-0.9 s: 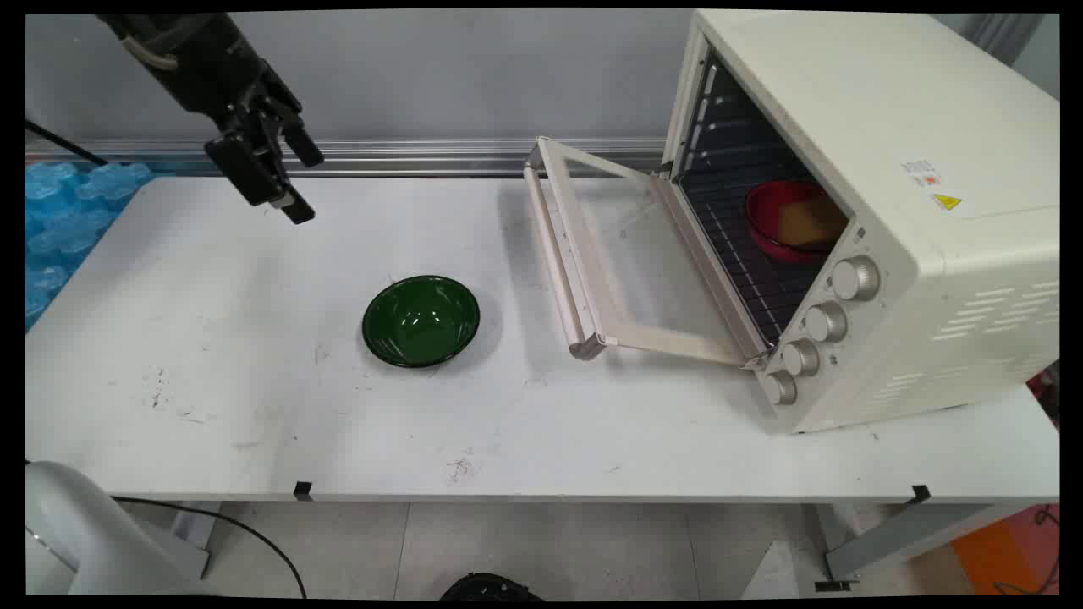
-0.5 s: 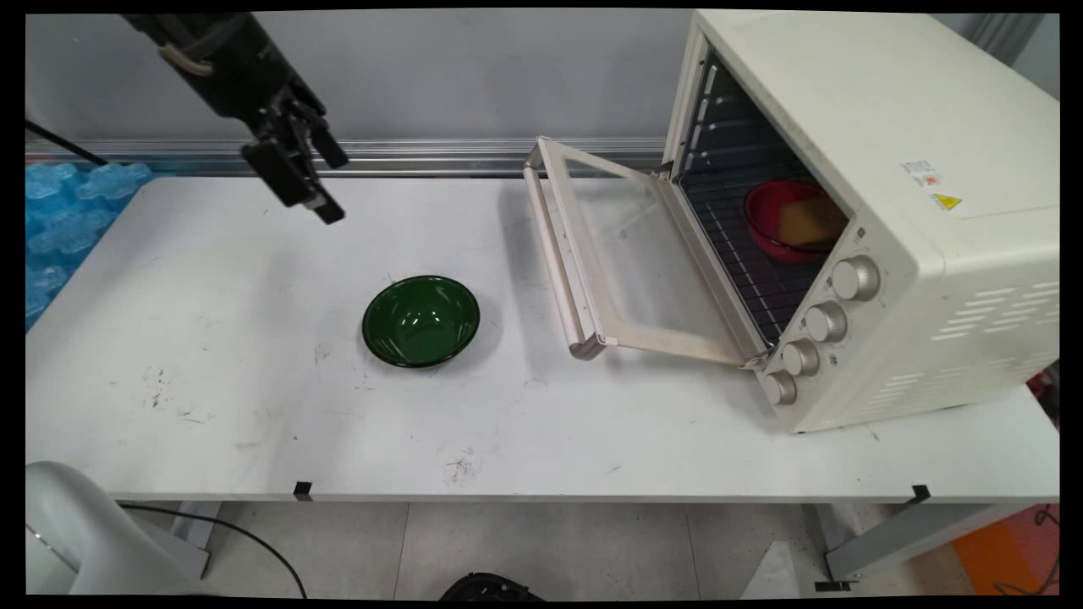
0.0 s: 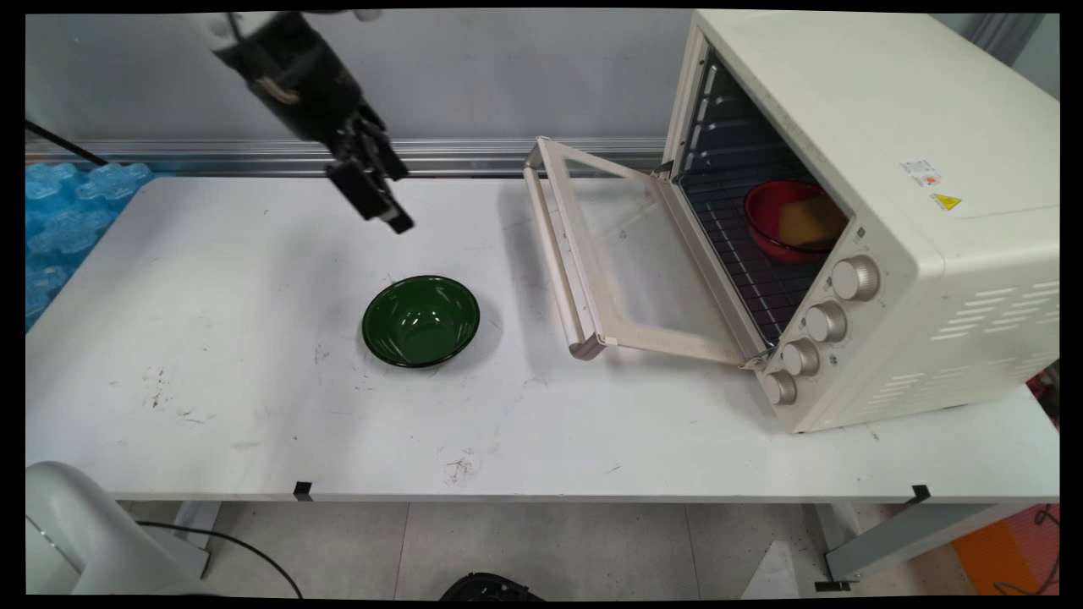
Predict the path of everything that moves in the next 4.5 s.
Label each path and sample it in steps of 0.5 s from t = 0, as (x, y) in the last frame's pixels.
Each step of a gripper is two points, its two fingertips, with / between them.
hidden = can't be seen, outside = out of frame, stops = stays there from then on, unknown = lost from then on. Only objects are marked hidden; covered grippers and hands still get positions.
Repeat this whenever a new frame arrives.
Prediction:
oven door with glass window: (633, 255) (633, 255) (633, 255) (633, 255) (633, 255) (633, 255) (636, 251) (641, 245) (651, 232) (667, 214)
black robot gripper: (404, 227)/(401, 174) (466, 241)/(457, 190) (504, 259)/(494, 210) (522, 270)/(512, 222) (538, 272)/(533, 244) (543, 269)/(539, 259) (551, 265)/(548, 258) (564, 255)/(561, 249) (589, 231)/(586, 225) (621, 198)/(617, 192)

